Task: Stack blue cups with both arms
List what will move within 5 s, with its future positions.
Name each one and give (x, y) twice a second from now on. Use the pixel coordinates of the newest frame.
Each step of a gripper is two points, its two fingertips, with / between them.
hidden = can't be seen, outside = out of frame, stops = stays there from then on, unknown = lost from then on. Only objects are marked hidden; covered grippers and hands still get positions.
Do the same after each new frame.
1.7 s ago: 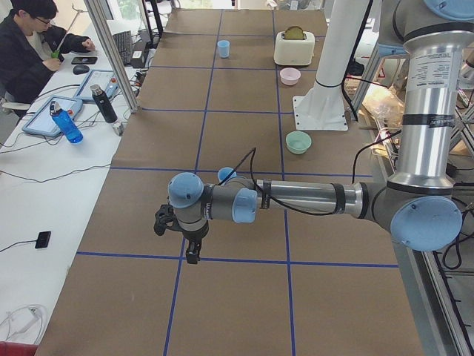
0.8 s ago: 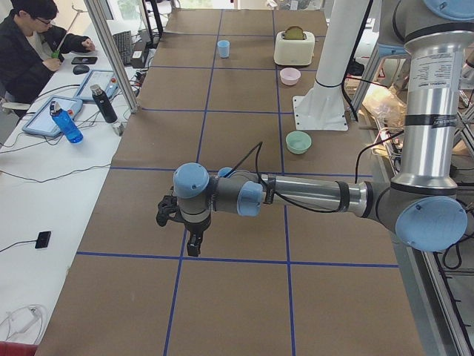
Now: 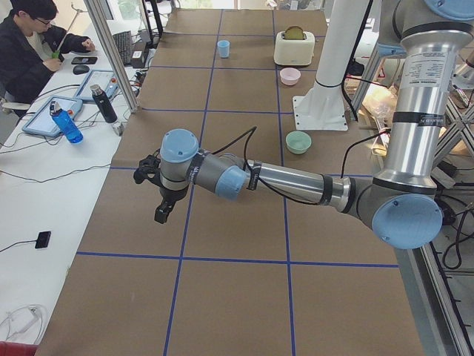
light blue cup: hidden hidden hidden hidden (227, 179) (225, 161) (222, 137) (219, 113) (226, 105) (233, 103) (238, 104)
robot's left gripper: (163, 220)/(177, 198) (166, 201)/(179, 181) (197, 193)/(204, 173) (215, 191)/(221, 174) (218, 191)/(223, 180) (221, 176)/(221, 176) (214, 151)/(214, 150) (216, 116)/(216, 116) (225, 106)/(225, 105) (233, 106)/(233, 106) (236, 106)/(236, 106)
robot's right gripper: outside (216, 3)/outside (215, 7)/(214, 0) stops

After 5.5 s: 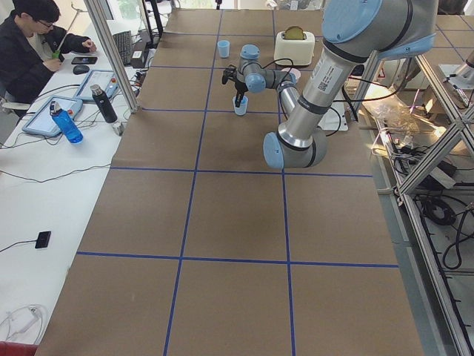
light blue cup: (224, 49) hidden hidden (224, 49) (224, 49) (224, 49) (224, 49) (223, 49) (223, 48) (223, 53) (224, 63)
robot's left gripper: (237, 107)/(237, 105) (235, 103)/(238, 96) (219, 108)/(225, 96) (189, 140)/(199, 126) (169, 211)/(184, 191) (171, 279)/(183, 250) (180, 290)/(191, 261) (180, 291)/(192, 262) (179, 291)/(191, 262) (181, 292)/(193, 263) (186, 287)/(193, 257)
robot's right gripper: (216, 11)/(215, 4) (216, 11)/(215, 4) (217, 13)/(215, 6) (219, 20)/(217, 15) (220, 24)/(218, 19) (222, 29)/(220, 23) (221, 40)/(217, 34) (221, 44)/(218, 39) (220, 44)/(220, 44) (217, 42)/(217, 42) (212, 39)/(212, 39)

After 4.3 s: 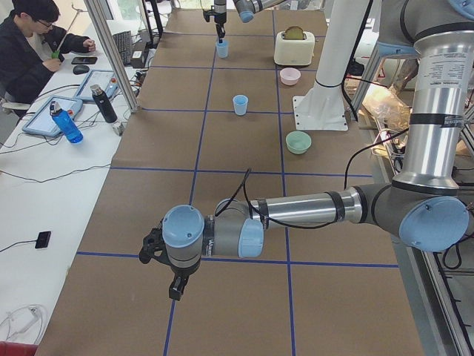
light blue cup: (222, 48) (223, 59) (224, 69) (226, 80) (235, 89) (239, 93) (242, 95) (244, 97) (240, 102) stops
robot's left gripper: (180, 292)/(192, 263) (183, 290)/(192, 260) (187, 285)/(194, 255) (187, 284)/(194, 254) (187, 283)/(194, 253) (187, 281)/(194, 252) (188, 281)/(195, 252) (188, 280)/(195, 251) (188, 280)/(195, 251) (188, 280)/(195, 251) (189, 275)/(195, 246)
robot's right gripper: (219, 44)/(219, 43) (212, 38)/(212, 38) (212, 49)/(212, 49) (224, 73)/(224, 73) (234, 83)/(234, 83) (238, 86)/(238, 85) (240, 87)/(241, 87) (242, 90)/(242, 89) (240, 91)/(241, 88) (225, 79)/(227, 71) (206, 48)/(206, 40)

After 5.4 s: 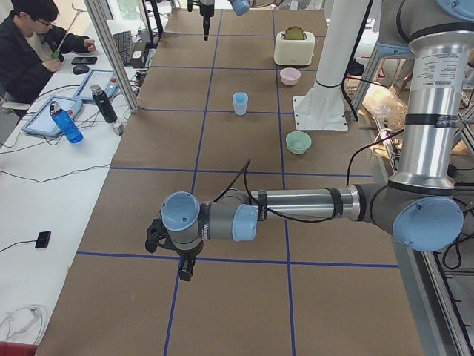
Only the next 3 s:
robot's left gripper: (190, 273)/(197, 245) (195, 277)/(201, 249) (201, 281)/(207, 252) (203, 281)/(209, 252) stops
robot's right gripper: (205, 29)/(205, 21) (224, 16)/(223, 8) (234, 16)/(234, 9) stops

